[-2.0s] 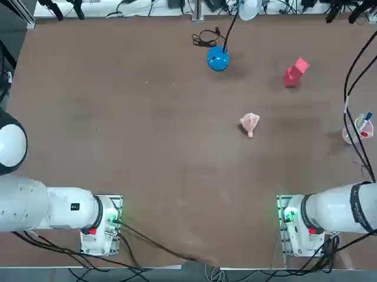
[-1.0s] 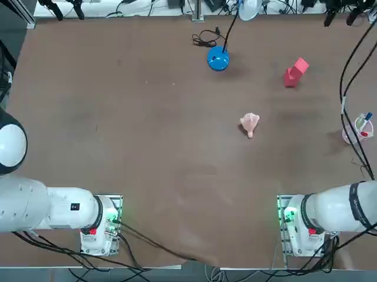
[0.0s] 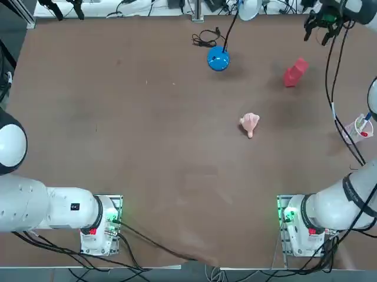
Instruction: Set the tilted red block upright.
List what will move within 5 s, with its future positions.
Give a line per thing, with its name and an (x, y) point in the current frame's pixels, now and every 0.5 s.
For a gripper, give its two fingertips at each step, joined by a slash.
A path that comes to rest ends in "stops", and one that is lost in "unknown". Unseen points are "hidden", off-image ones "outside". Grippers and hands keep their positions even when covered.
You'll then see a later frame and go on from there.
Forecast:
red block: (299, 68) (299, 68) (299, 68) (299, 68) (299, 68) (299, 68) (299, 68) (299, 68) (299, 67) (300, 63) (302, 60)
right gripper: (306, 41)/(323, 45) (300, 53)/(316, 61) (297, 55)/(311, 65) (295, 57)/(308, 68) (295, 57)/(308, 69) (296, 59)/(309, 70) (295, 60)/(308, 72) (295, 62)/(307, 73) (294, 62)/(306, 73) (295, 58)/(307, 67) (296, 57)/(310, 61)

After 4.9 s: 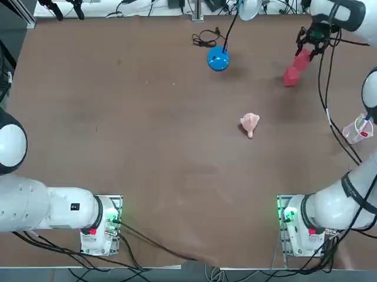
red block: (302, 60) (301, 61) (298, 63) (296, 65) stops
right gripper: (296, 56)/(310, 61) (296, 59)/(309, 61) (292, 61)/(306, 62) (291, 63)/(304, 64) (291, 64)/(305, 65) stops

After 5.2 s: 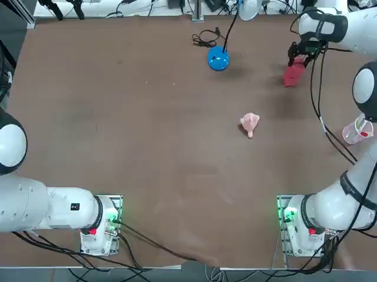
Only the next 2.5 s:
right gripper: (290, 66)/(305, 68) (290, 65)/(305, 66) (293, 59)/(308, 61) (301, 43)/(319, 44) (305, 21)/(324, 21) (304, 13)/(318, 14)

